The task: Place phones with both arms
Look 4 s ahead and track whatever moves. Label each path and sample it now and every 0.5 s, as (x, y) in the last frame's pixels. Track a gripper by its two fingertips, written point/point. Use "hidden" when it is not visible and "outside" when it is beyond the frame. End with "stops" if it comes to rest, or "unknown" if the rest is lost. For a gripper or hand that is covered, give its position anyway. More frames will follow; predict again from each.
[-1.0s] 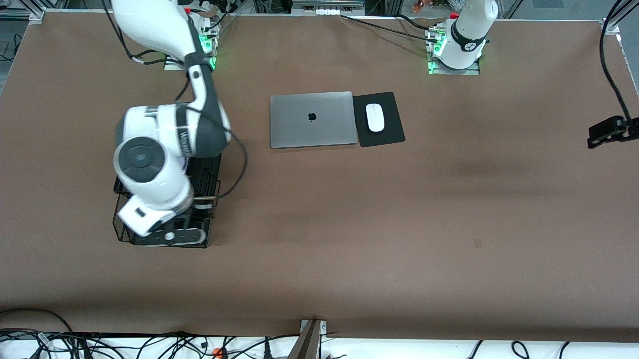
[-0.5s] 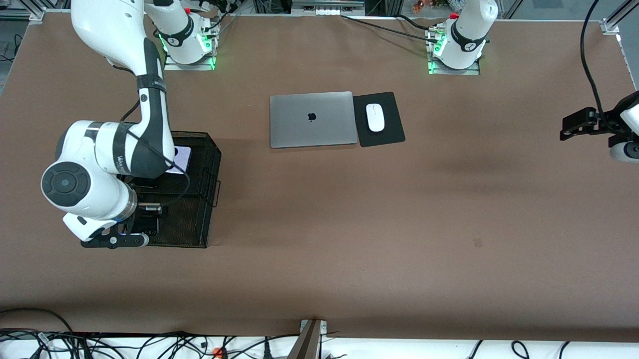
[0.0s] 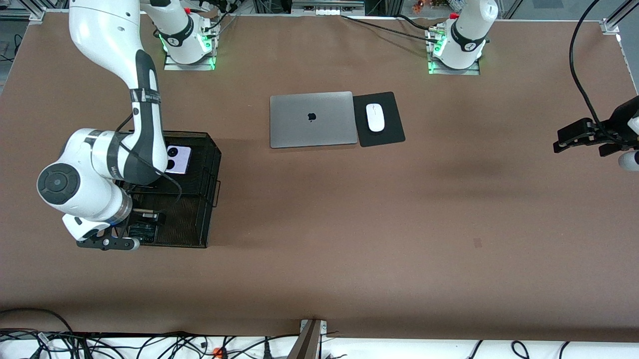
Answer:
small black folded phone: (143, 228) (150, 225) (156, 222) (160, 220) stops
robot's left gripper: (556, 148)/(598, 151) (547, 144)/(589, 147) (544, 142)/(586, 144) (546, 137)/(590, 138) (544, 134)/(588, 136) (550, 131)/(595, 132) (548, 134)/(593, 136) stops
robot's right gripper: (133, 220)/(159, 223) (144, 214)/(167, 217) (150, 211)/(173, 214) (146, 211)/(172, 215) (135, 211)/(164, 215) (97, 185)/(127, 190) (63, 167)/(94, 174) (55, 167)/(91, 170) (51, 171)/(86, 174)

